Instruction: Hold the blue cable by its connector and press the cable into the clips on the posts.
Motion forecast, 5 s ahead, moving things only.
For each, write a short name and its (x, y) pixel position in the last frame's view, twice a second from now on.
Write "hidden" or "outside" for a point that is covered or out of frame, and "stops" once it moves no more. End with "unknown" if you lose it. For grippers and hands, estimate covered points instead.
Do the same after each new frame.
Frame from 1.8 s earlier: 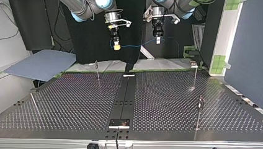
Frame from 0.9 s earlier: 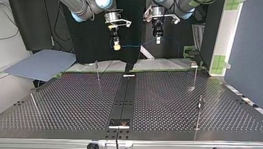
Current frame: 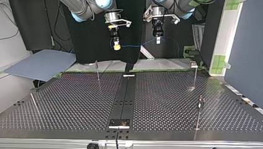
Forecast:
blue cable: (150, 41) (150, 41) (150, 41) (150, 41) (150, 41) (151, 40) (153, 37) (154, 36) (154, 36) (155, 42) (156, 43)
robot's left gripper: (158, 43) (158, 43) (158, 43) (158, 43) (158, 43) (159, 41) (159, 40) (162, 37) (162, 37) (165, 44) (169, 46)
robot's right gripper: (117, 47) (117, 47) (117, 47) (117, 47) (117, 47) (120, 45) (122, 43) (122, 43) (122, 43) (120, 49) (119, 52)

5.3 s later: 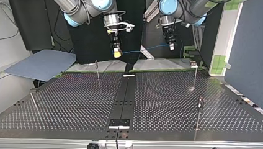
blue cable: (156, 47) (157, 51) (158, 55) (165, 61) (172, 64) (178, 68) (181, 77) (184, 84) (188, 89) (192, 94) (194, 96)
robot's left gripper: (172, 49) (174, 53) (177, 55) (183, 61) (194, 64) (198, 67) (204, 79) (217, 87) (222, 93) (228, 102) (231, 107)
robot's right gripper: (118, 54) (118, 57) (119, 63) (126, 68) (131, 70) (137, 74) (143, 78) (147, 82) (148, 87) stops

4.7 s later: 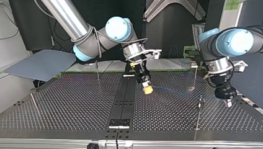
blue cable: (193, 95) (194, 96) (192, 96) (190, 96) (188, 97) (187, 98) (187, 96) (185, 94) (180, 86) (174, 78) (168, 70)
robot's left gripper: (230, 105) (231, 107) (225, 108) (227, 112) (225, 115) (226, 120) (226, 121) (226, 121) (223, 116) (224, 107) (208, 93)
robot's right gripper: (149, 88) (149, 89) (143, 92) (137, 97) (135, 102) (133, 106) (133, 107) (134, 107) (134, 106) stops

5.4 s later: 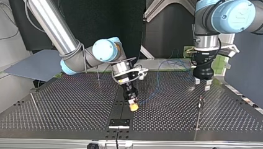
blue cable: (163, 63) (161, 74) (156, 69) (151, 65) (148, 62) (148, 60) stops
robot's left gripper: (203, 86) (194, 76) (197, 80) (202, 88) (202, 90) (204, 90) (206, 90) (208, 91) (207, 90) (195, 90) (180, 85)
robot's right gripper: (135, 105) (132, 107) (132, 106) (133, 106) (133, 106) (134, 105) (134, 104) (135, 104) (135, 104) (135, 101) (133, 93)

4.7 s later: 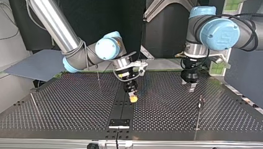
robot's left gripper: (188, 87) (177, 86) (168, 83) (158, 78) (156, 79) (155, 82) (154, 81) (151, 84) (149, 89) (145, 89) (146, 89)

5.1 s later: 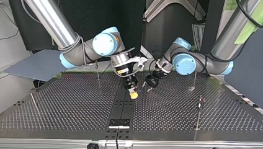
blue cable: (150, 62) (156, 69) (161, 76) (166, 80) (171, 88) (177, 88) (181, 88) (185, 87) (188, 91) (190, 95) (190, 97)
robot's left gripper: (147, 88) (150, 89) (159, 95) (167, 92) (178, 91) (190, 89) (194, 86) (206, 88) (214, 95) (217, 99) (218, 100)
robot's right gripper: (135, 93) (135, 93) (135, 93) (135, 93) (137, 89) (138, 89) (140, 91) (145, 88) (150, 87) (150, 91) (148, 91)

